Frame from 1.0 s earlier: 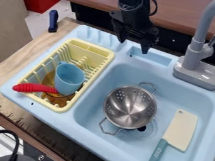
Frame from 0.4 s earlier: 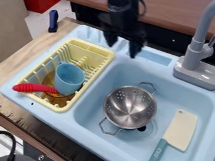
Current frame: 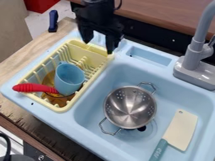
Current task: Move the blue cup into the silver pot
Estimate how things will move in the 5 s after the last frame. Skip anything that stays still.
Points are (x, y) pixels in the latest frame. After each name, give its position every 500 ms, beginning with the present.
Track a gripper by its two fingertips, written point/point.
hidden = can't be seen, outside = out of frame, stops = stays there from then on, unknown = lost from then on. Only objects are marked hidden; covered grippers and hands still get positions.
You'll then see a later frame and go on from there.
blue cup: (69, 79) (69, 79) (69, 79) (69, 79) (69, 79) (70, 79) (74, 65) (99, 69) (124, 85) (133, 98) (131, 102)
black robot gripper: (86, 43)/(110, 54) (47, 51)/(73, 58) (37, 62)/(64, 68) (38, 69)/(65, 75) (40, 76)/(65, 81) (50, 81)/(62, 81) (56, 70)/(65, 67) (81, 71)/(90, 69) (106, 85)/(114, 84) (115, 96)/(123, 98) (113, 99)/(126, 107)

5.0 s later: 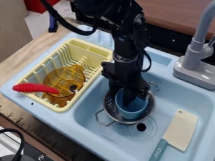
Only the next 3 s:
black robot gripper: (113, 99)/(126, 107) (106, 84)/(125, 93) (100, 69)/(125, 79) (104, 60)/(131, 68) (102, 52)/(130, 57) (94, 52)/(121, 58) (109, 60)/(135, 71)

